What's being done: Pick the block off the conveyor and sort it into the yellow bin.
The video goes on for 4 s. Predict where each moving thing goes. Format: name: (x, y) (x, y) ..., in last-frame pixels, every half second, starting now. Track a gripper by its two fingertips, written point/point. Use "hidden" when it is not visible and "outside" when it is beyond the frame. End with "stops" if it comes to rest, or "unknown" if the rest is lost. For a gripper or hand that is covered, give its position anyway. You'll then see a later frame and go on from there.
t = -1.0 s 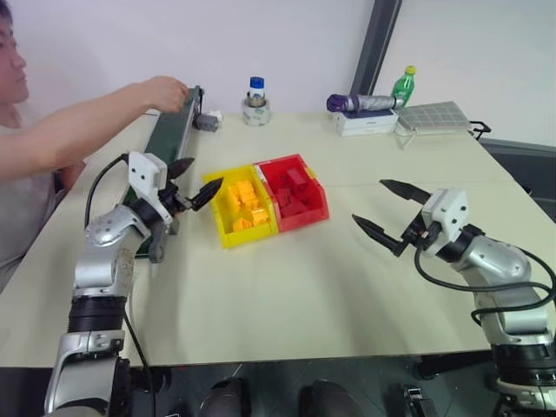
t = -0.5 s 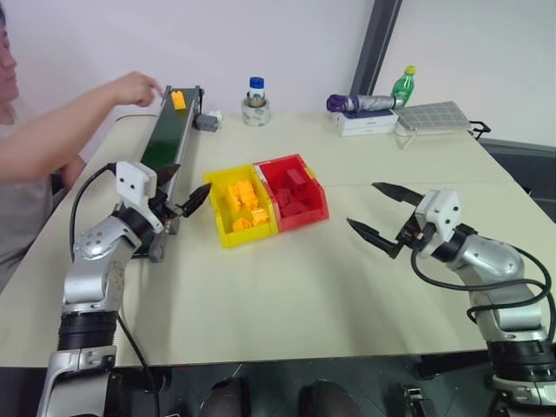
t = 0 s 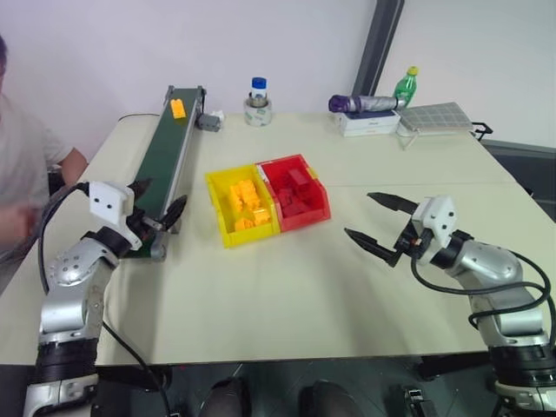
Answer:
yellow toy block: (177, 109) (177, 118) (174, 128) (169, 139) (165, 151) (160, 164) (162, 170) (214, 189) (240, 215)
left gripper: (151, 179)/(187, 195) (69, 214)/(117, 211) (93, 201)/(139, 201) (109, 194)/(154, 192) (121, 165)/(160, 163) (141, 168)/(177, 168) (152, 169)/(171, 168) (203, 161)/(229, 165) (229, 155)/(261, 161)
right gripper: (367, 194)/(344, 228) (361, 191)/(340, 227) (359, 188)/(338, 223) (359, 188)/(337, 223) (356, 191)/(334, 226) (353, 195)/(332, 230) (354, 196)/(333, 230) (357, 196)/(335, 230) (359, 197)/(336, 231)

